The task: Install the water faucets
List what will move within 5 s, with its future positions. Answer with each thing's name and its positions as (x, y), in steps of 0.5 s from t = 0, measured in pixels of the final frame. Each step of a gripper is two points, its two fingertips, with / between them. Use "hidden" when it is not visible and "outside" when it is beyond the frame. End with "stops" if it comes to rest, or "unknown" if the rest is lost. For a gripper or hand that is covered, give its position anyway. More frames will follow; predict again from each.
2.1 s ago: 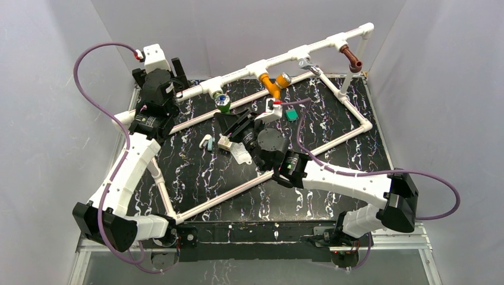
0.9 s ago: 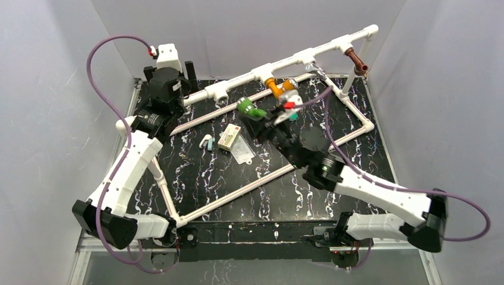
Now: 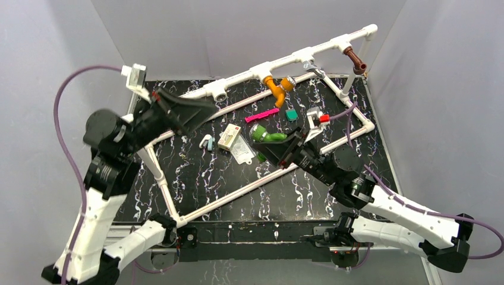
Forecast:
green faucet: (265, 141) (233, 126) (216, 127) (212, 130) (214, 132) (218, 144) (222, 162) (224, 173) stops
robot's left gripper: (212, 101)/(218, 106) (216, 152)/(220, 159) (218, 155)/(223, 162) (221, 151)/(223, 154) (223, 152)/(224, 153) (221, 168)/(222, 169) (221, 188)/(221, 190) (221, 194)/(221, 196) stops
robot's right gripper: (253, 143)/(256, 139) (221, 120)/(222, 118) (206, 129)/(207, 128) (200, 134)/(202, 133) (203, 136)/(204, 135) (230, 137)/(235, 130) (232, 160)/(232, 154) (221, 176)/(221, 172) (221, 181)/(222, 178) (219, 181)/(219, 179) (217, 183)/(218, 181)

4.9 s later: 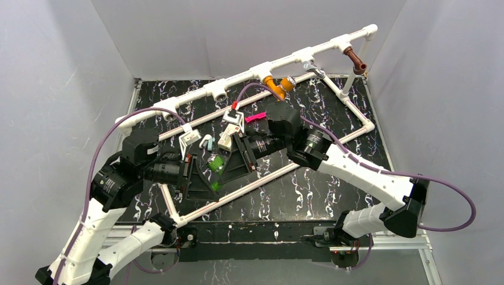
green faucet: (220, 172) (225, 172) (242, 150) (241, 133) (237, 120) (236, 110) (232, 110) (228, 108) stops
robot's left gripper: (220, 194)/(220, 196) (219, 187)/(222, 194) (190, 102)/(209, 109) (167, 61)/(187, 60) (168, 82)/(186, 81) (166, 78)/(184, 75) (166, 75)/(184, 71) (169, 70)/(187, 67) (166, 68)/(181, 65) stops
robot's right gripper: (217, 182)/(218, 181) (221, 183)/(223, 181) (244, 154)/(248, 149) (234, 139)/(240, 132) (232, 121)/(240, 116) (229, 111)/(238, 106) (225, 112)/(233, 107) (223, 108)/(231, 103) stops

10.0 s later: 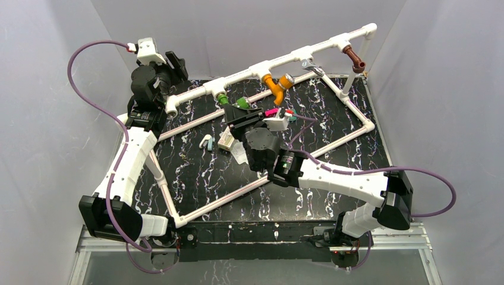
robot's right gripper: (228, 105)/(231, 110) (228, 104)/(230, 109) (228, 104)/(229, 110) (228, 103)/(227, 110) (226, 102)/(224, 108) (225, 100)/(223, 109) (225, 99)/(223, 114) (231, 100)/(230, 116) (251, 111)/(254, 124) (243, 121)/(262, 108) (239, 136)/(252, 109)

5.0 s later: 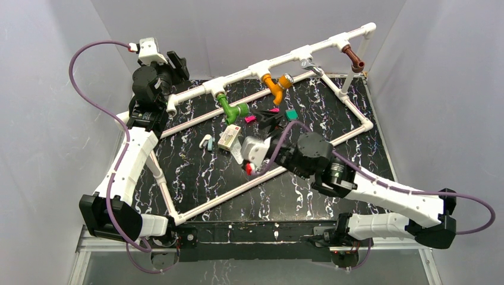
robot's right gripper: (238, 136)/(249, 109) (225, 130)/(229, 110) (226, 122)/(231, 104) (225, 118)/(229, 105) (224, 111)/(226, 105) (222, 109)/(227, 103) (221, 108)/(228, 103) (221, 106)/(229, 105) (223, 105)/(226, 108) (224, 104)/(225, 109) (220, 97)/(222, 111)

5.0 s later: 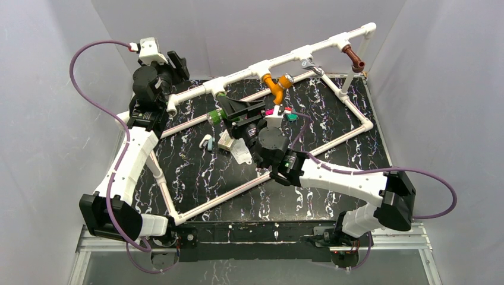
green faucet: (223, 111) (225, 113) (226, 113) (226, 113) (226, 113) (225, 113) (225, 112) (224, 110) (223, 108) (229, 106) (232, 106)
robot's right gripper: (220, 97)/(222, 111) (235, 107)/(239, 120) (244, 117)/(260, 119) (239, 123)/(258, 100) (235, 131)/(233, 111) (233, 125)/(224, 108) (230, 124)/(219, 110) (223, 115)/(220, 108) (218, 113)/(224, 104) (227, 109)/(236, 108) (230, 107)/(234, 110)

